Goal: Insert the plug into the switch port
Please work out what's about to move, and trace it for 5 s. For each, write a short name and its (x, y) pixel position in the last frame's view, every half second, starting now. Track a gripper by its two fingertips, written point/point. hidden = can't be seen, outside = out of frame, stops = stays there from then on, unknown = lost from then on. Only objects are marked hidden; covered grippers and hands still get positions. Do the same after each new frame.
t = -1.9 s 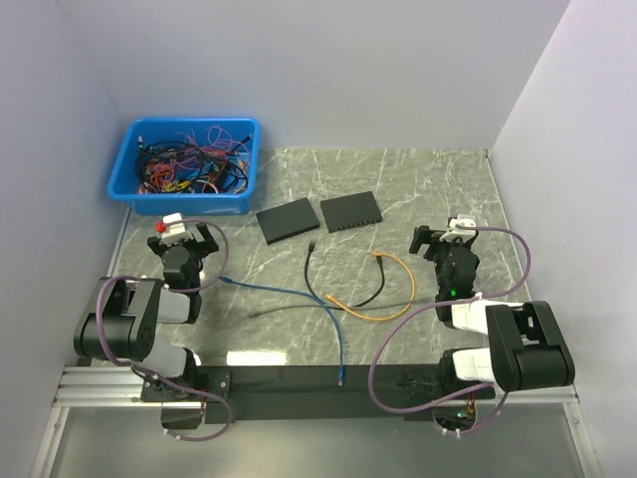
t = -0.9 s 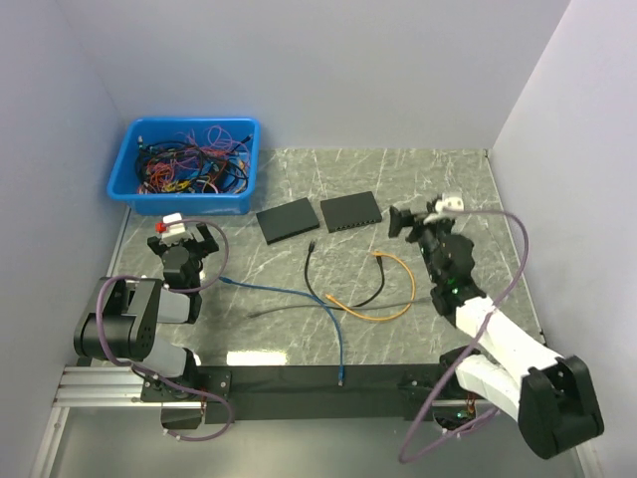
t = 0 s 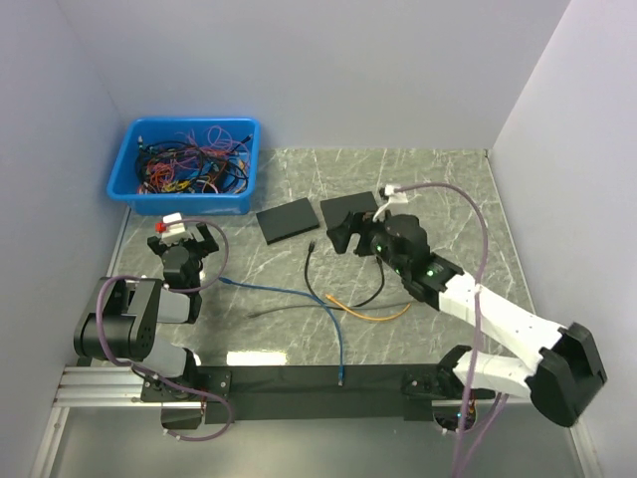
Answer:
blue ethernet cable: (313, 298) (313, 298) (313, 298) (313, 298) (313, 298) (318, 298) (335, 300) (342, 308) stops
robot's left gripper: (173, 235)/(205, 226) (159, 214)/(190, 198) (179, 240)/(199, 218) (183, 263)/(200, 243) (184, 267)/(202, 247) (185, 268)/(202, 249) (207, 246)/(222, 233) (259, 233)/(271, 228) (271, 236)/(279, 233) (273, 237)/(275, 236) (274, 240)/(275, 240)
robot's right gripper: (328, 231)/(356, 230) (312, 254)/(340, 245) (264, 271)/(282, 255) (233, 277)/(247, 262) (225, 287)/(238, 271) (233, 278)/(234, 277) (256, 257)/(258, 256) (277, 258)/(278, 257) (273, 256)/(275, 255) (276, 255)/(278, 254) (274, 252)/(281, 245)

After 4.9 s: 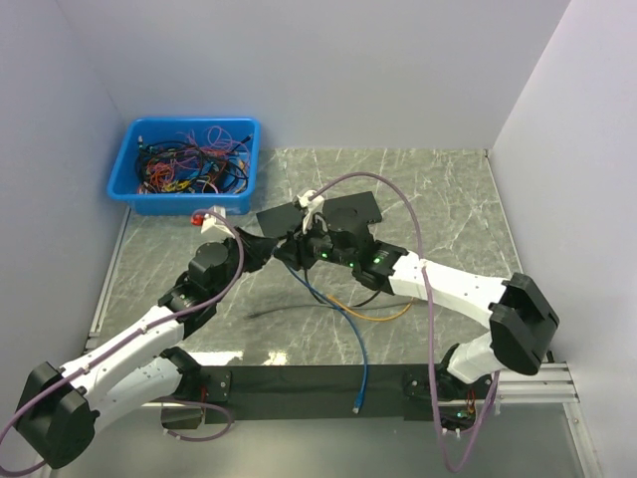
black network switch: (288, 220) (288, 220) (288, 220) (288, 220) (288, 220) (288, 220) (287, 221) (285, 225) (282, 229) (269, 249) (258, 265)
blue ethernet cable: (342, 311) (342, 311) (341, 312) (341, 311) (350, 297) (352, 277) (348, 271) (347, 272) (346, 274) (341, 286) (344, 295)
robot's left gripper: (274, 239)/(275, 239) (274, 240)/(276, 239) (274, 241)/(276, 240) (273, 241)/(277, 239) (256, 253)/(273, 243) (247, 249)/(266, 239) (251, 237)/(265, 229) (256, 234)/(269, 227) (257, 237)/(267, 230) (241, 278)/(251, 270) (233, 283)/(247, 273)
robot's right gripper: (274, 253)/(281, 247) (275, 255)/(281, 250) (278, 257)/(282, 254) (280, 256)/(281, 254) (316, 225)/(318, 225) (321, 210)/(323, 210) (320, 205)/(322, 204) (315, 212)/(317, 212) (312, 217)/(313, 216) (289, 239)/(291, 238) (280, 231)/(282, 230)

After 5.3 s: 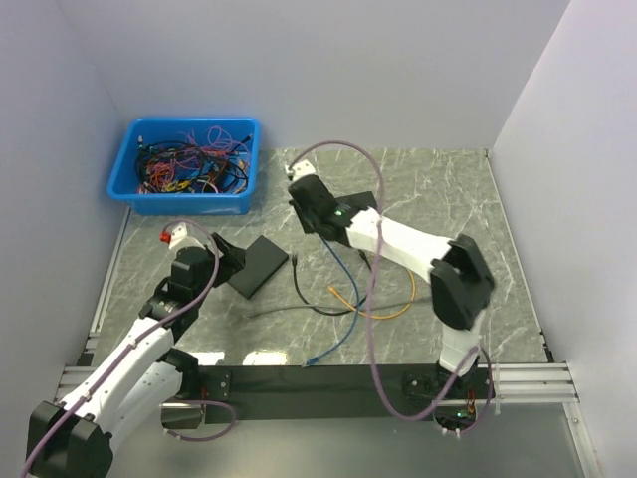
blue ethernet cable: (356, 291) (350, 341) (347, 352) (343, 359) (343, 359) (339, 356) (338, 355) (338, 355) (341, 348) (347, 344) (354, 340)
robot's left gripper: (220, 266)/(242, 251) (207, 251)/(232, 234) (225, 256)/(247, 240) (229, 264)/(248, 248) (229, 264)/(248, 247) (229, 263)/(249, 247) (230, 261)/(250, 246) (231, 261)/(250, 245) (231, 260)/(251, 246) (235, 257)/(255, 244) (241, 252)/(261, 240)
robot's right gripper: (309, 219)/(311, 218) (291, 285)/(293, 284) (281, 295)/(282, 294) (271, 305)/(272, 303) (273, 302)/(275, 301) (272, 299)/(274, 297) (270, 299)/(272, 298) (270, 299)/(272, 298) (273, 290)/(274, 289) stops

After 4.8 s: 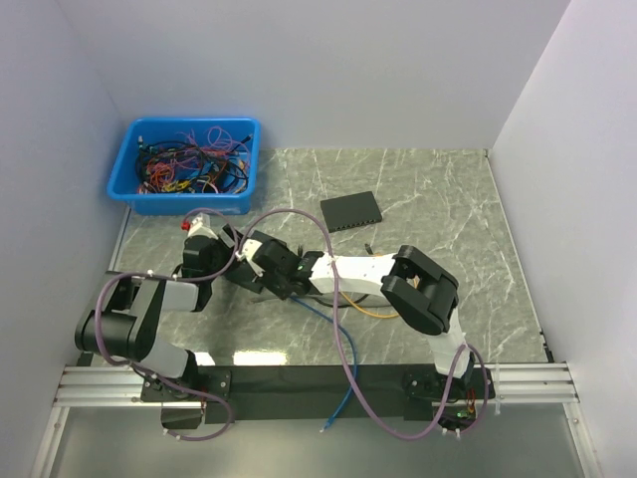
blue ethernet cable: (351, 342) (357, 337) (358, 334) (358, 332) (357, 331) (359, 327) stops
robot's left gripper: (238, 254)/(258, 242) (244, 252)/(263, 241) (246, 251)/(266, 241) (244, 251)/(264, 241) (241, 249)/(262, 239) (233, 257)/(256, 243) (220, 248)/(244, 232) (212, 257)/(237, 242) (207, 264)/(233, 249) stops
robot's right gripper: (276, 289)/(277, 287) (276, 289)/(277, 287) (277, 289)/(278, 287) (275, 286)/(276, 284) (273, 285)/(274, 283) (263, 286)/(278, 265) (284, 272)/(309, 253) (300, 260)/(327, 247) (301, 267)/(325, 255) (295, 258)/(317, 249) (298, 257)/(315, 250)

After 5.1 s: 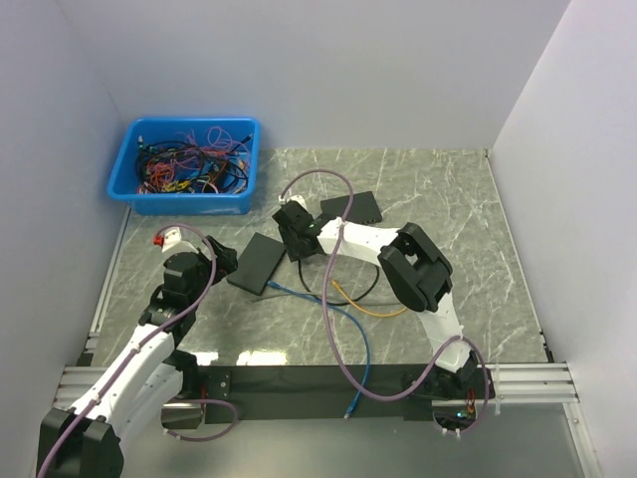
black ethernet cable: (337, 305) (337, 305) (345, 293) (355, 292) (348, 301) stops
robot's left gripper: (207, 265)/(233, 251) (207, 264)/(232, 250) (207, 264)/(232, 250) (212, 263)/(236, 250) (243, 229)/(258, 223) (276, 240)/(286, 242) (284, 246)/(293, 246) (291, 245)/(291, 245) (282, 241)/(282, 241) (285, 243)/(285, 243) (289, 244)/(289, 244)
robot's right gripper: (297, 255)/(311, 249) (298, 252)/(305, 250) (306, 253)/(308, 253) (309, 240)/(311, 239) (299, 258)/(300, 257) (294, 262)/(295, 261) (294, 262)/(295, 261) (294, 263)/(296, 262) (293, 262)/(301, 254) stops

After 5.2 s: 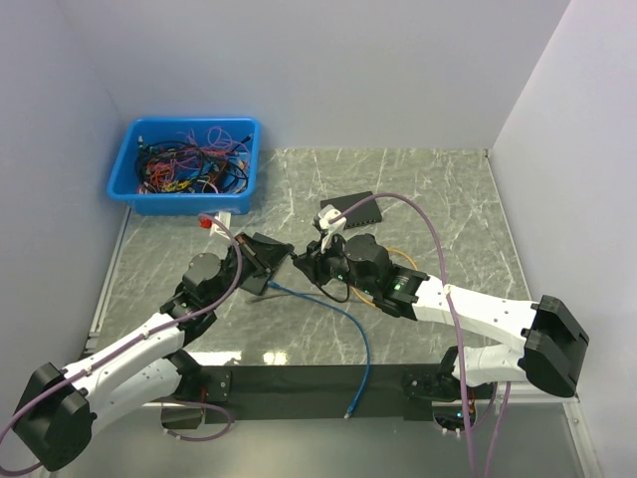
robot's left gripper: (291, 245)/(291, 245) (290, 246)/(293, 245) (260, 248)/(280, 238) (220, 254)/(244, 239) (216, 256)/(240, 241) (231, 253)/(252, 241) (239, 248)/(259, 238) (253, 246)/(271, 238) (259, 242)/(275, 236) (261, 241)/(276, 236) (266, 242)/(281, 239)
robot's right gripper: (294, 261)/(298, 257) (295, 260)/(296, 259) (299, 256)/(300, 255) (302, 258)/(303, 257) (297, 264)/(298, 263) (292, 271)/(293, 270) (288, 279)/(289, 278) (287, 280)/(288, 279) (287, 282)/(288, 282) stops

